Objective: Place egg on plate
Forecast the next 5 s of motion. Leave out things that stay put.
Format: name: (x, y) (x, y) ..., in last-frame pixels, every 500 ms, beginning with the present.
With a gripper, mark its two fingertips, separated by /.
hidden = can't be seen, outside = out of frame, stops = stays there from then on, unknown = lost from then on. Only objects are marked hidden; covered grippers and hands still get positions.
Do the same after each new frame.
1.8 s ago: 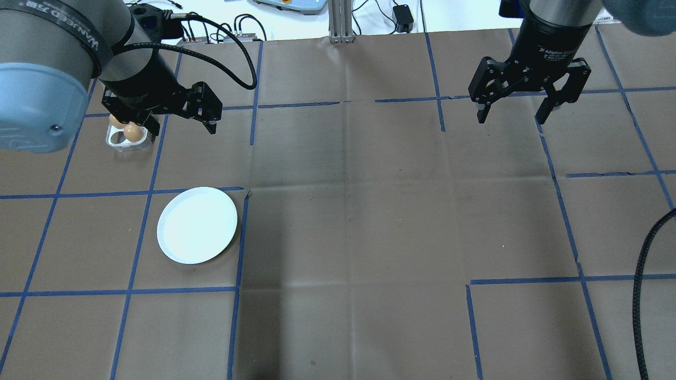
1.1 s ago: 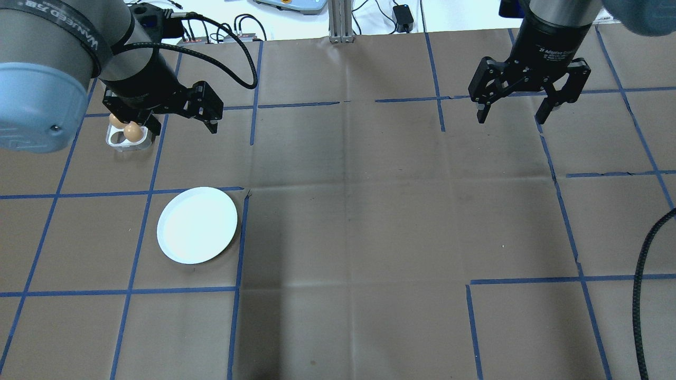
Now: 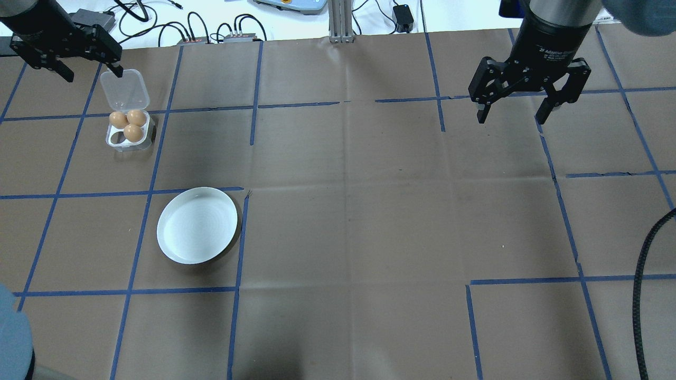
brown egg: (133, 132) (133, 132) (133, 132) (133, 132) (133, 132) (133, 132) (133, 132) (134, 132) (133, 130) (146, 147) (165, 174)
robot's left gripper: (74, 79)/(121, 75) (67, 78)/(107, 76) (85, 109)/(123, 106) (105, 123)/(140, 121) (115, 131)/(145, 129) (121, 134)/(143, 132) (127, 134)/(140, 133) (134, 133)/(135, 133) (129, 126)/(130, 126) (117, 126)/(118, 126) (165, 173)/(166, 173)

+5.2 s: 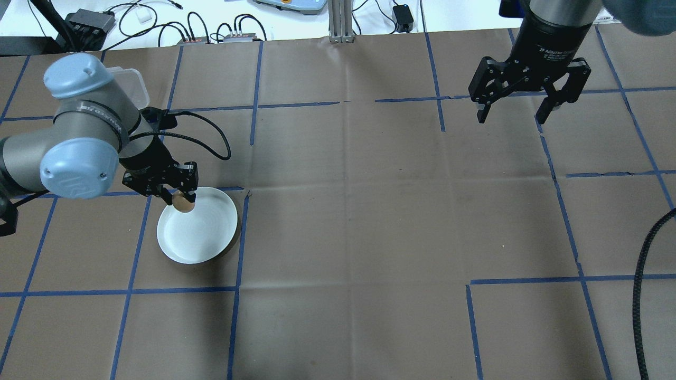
robot's left gripper: (182, 200)/(183, 199) (173, 211)/(210, 207) (169, 205)/(208, 201) (142, 169)/(185, 164) (123, 125)/(165, 126) (86, 96)/(125, 103) (87, 77)/(115, 97) (94, 73)/(110, 98) (101, 93)/(110, 118) (112, 107)/(118, 130) (115, 111)/(120, 130)

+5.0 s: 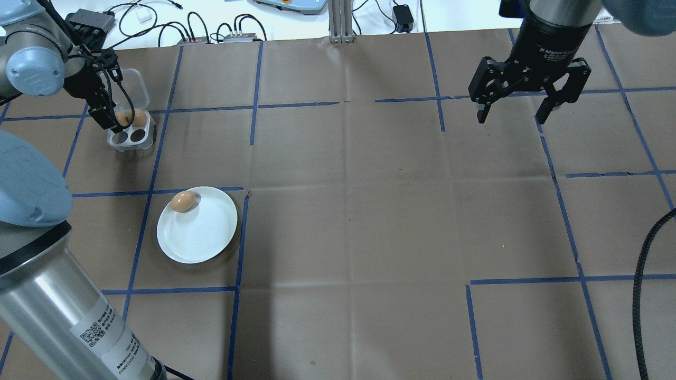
brown egg: (118, 119) (121, 119) (121, 117) (112, 107) (99, 102) (102, 122) (171, 182) (191, 203) (195, 211) stops
robot's left gripper: (115, 111)/(120, 130) (118, 115)/(121, 127) (119, 116)/(122, 125) (112, 107)/(114, 115) (93, 102)/(98, 110) (120, 142)/(130, 146) (169, 184)/(181, 185) (176, 204)/(208, 205) (170, 197)/(208, 198) (143, 157)/(185, 157) (112, 118)/(155, 113)

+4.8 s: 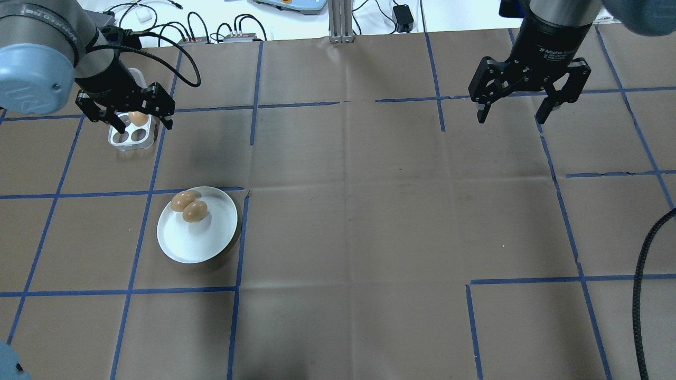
brown egg: (137, 117) (137, 117) (137, 117) (137, 117) (137, 117) (137, 117) (137, 117) (137, 117) (132, 111) (124, 113) (154, 152)
robot's left gripper: (125, 130)/(168, 127) (86, 92)/(127, 87) (101, 97)/(137, 92) (116, 112)/(148, 109) (125, 115)/(152, 113) (128, 116)/(151, 114) (132, 117)/(148, 115) (137, 117)/(143, 116) (127, 108)/(133, 107) (115, 105)/(120, 105) (149, 149)/(155, 148)

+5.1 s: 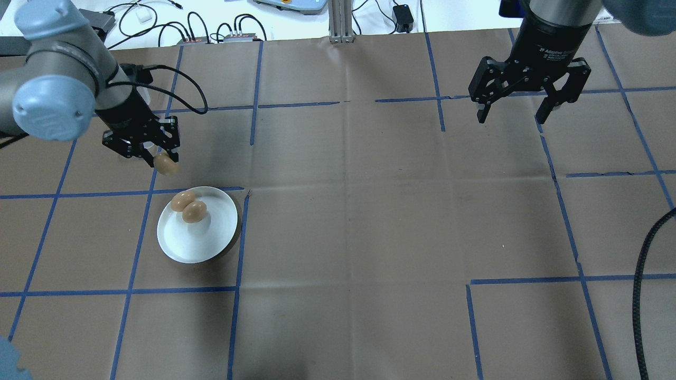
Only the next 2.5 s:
brown egg: (194, 212) (192, 216) (176, 235) (172, 242) stops
brown egg: (166, 164) (194, 197) (209, 207) (211, 199) (208, 199) (205, 198)
robot's left gripper: (161, 161)/(167, 160) (198, 203)/(203, 202) (188, 208)/(226, 200) (177, 193)/(217, 185) (152, 175)/(199, 164) (156, 151)/(208, 142)

